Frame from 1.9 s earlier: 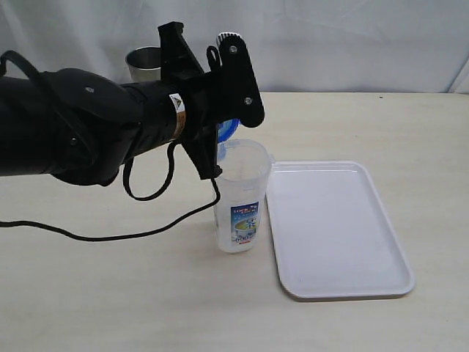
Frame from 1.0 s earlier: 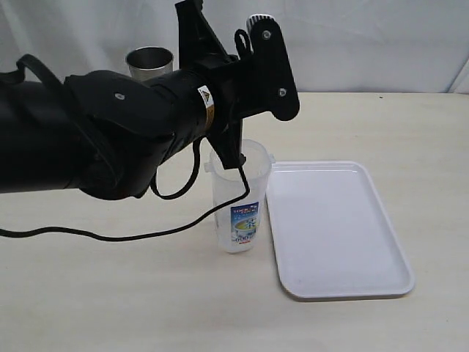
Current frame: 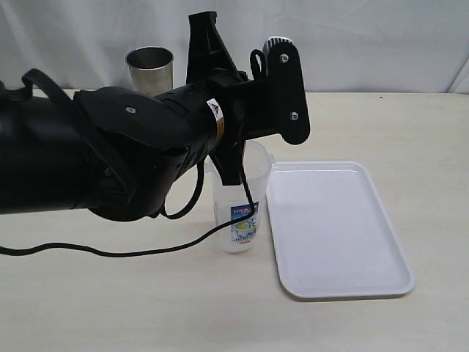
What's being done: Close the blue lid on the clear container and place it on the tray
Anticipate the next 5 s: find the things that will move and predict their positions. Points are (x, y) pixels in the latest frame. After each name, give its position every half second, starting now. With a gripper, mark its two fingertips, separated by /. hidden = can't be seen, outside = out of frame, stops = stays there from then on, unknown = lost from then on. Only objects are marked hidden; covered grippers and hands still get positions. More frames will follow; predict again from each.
blue lid: hidden hidden hidden (232, 105) (225, 104) (214, 99) (204, 95) (213, 111) (216, 111) (228, 103) (232, 104)
robot's left gripper: (246, 90)/(246, 93) (258, 84)/(259, 86) (238, 89)/(239, 92) (246, 80)/(247, 83) (206, 60)/(207, 63) (232, 81)/(233, 83) (206, 63)/(207, 65) (220, 92)/(221, 94) (225, 89)/(226, 92) (239, 87)/(240, 90) (249, 94)/(250, 97)

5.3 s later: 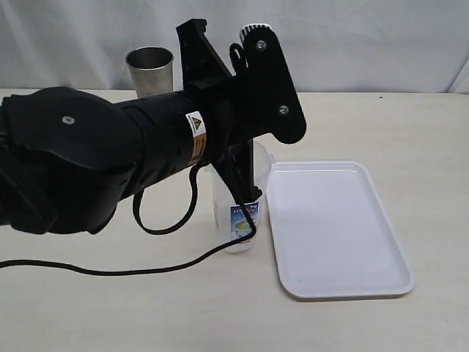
robot's left gripper: (263, 101)/(264, 104) (252, 122)/(252, 124) (251, 121)/(252, 124) (247, 117)/(248, 120) (258, 107)/(259, 109) (267, 118)/(268, 120) (260, 144)/(261, 147) (268, 157)/(269, 159) (274, 167)/(275, 170) (263, 184)/(263, 186) (263, 184)/(264, 188)

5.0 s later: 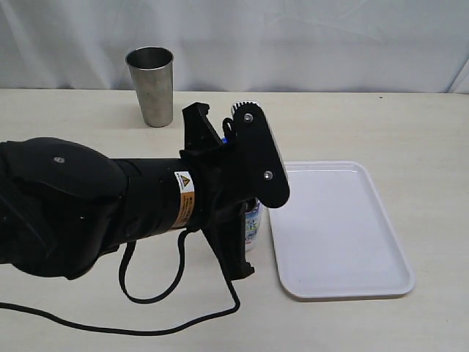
robot's left gripper: (263, 184)/(264, 188) (263, 168)/(279, 214) (234, 150)/(237, 154) (188, 125)/(188, 125) (158, 107)/(158, 107) (174, 130)/(174, 130) (195, 161)/(195, 161) (195, 167)/(195, 167) (194, 169)/(194, 169) (193, 168)/(193, 168) (193, 173)/(193, 173)
robot's right gripper: outside outside outside outside outside outside outside outside outside (396, 82)/(400, 81) (334, 87)/(336, 87)

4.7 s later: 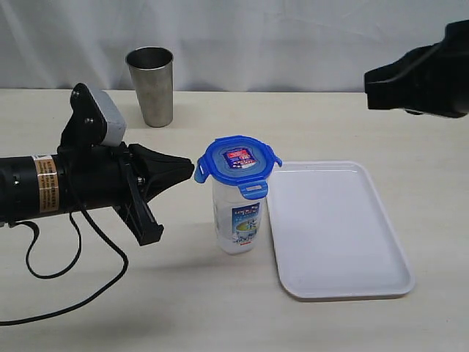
robot's left gripper: (192, 169)/(192, 169) (194, 174)/(194, 174) (196, 178)/(196, 178) stops
robot's right gripper: (362, 88)/(365, 87) (333, 108)/(334, 107) (311, 140)/(312, 139) (280, 138)/(281, 137) (276, 145)/(277, 144) (263, 151)/(264, 150) (264, 154)/(265, 152) (265, 159)/(266, 157) (267, 155)/(267, 153) (269, 160)/(269, 158) (269, 163)/(270, 162)

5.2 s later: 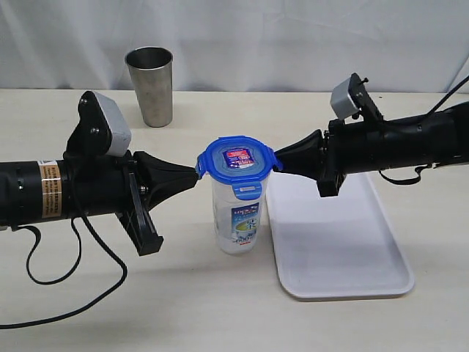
robot's left gripper: (197, 178)/(197, 178) (190, 133)/(190, 133) (199, 153)/(199, 153) (202, 159)/(202, 159) (204, 163)/(204, 163) (205, 162)/(205, 162) (205, 162)/(205, 162) (205, 162)/(205, 162) (205, 162)/(205, 162) (207, 161)/(207, 161) (193, 146)/(193, 146)
robot's right gripper: (269, 163)/(270, 162) (289, 145)/(290, 143) (286, 143)/(287, 141) (286, 143)/(287, 142) (286, 143)/(287, 142) (284, 144)/(285, 142) (276, 154)/(277, 152) (274, 154)/(275, 152) (273, 149)/(274, 147) (270, 149)/(271, 147) (274, 143)/(275, 141)

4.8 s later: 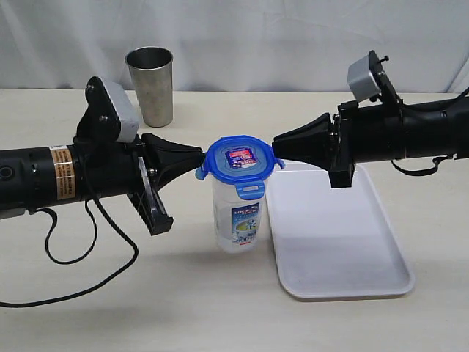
robot's left gripper: (202, 158)/(202, 158) (183, 139)/(183, 139) (183, 139)/(183, 139) (183, 140)/(183, 140) (183, 140)/(183, 140) (186, 141)/(186, 141) (179, 110)/(179, 110) (201, 127)/(201, 127) (206, 139)/(206, 139) (207, 146)/(207, 146) (208, 148)/(208, 148)
robot's right gripper: (271, 149)/(272, 147) (284, 152)/(285, 150) (280, 147)/(281, 145) (277, 148)/(278, 146) (272, 153)/(273, 151) (273, 149)/(274, 147) (278, 165)/(278, 162) (280, 192)/(280, 189) (278, 180)/(279, 177) (279, 170)/(279, 168) (278, 172)/(279, 169)

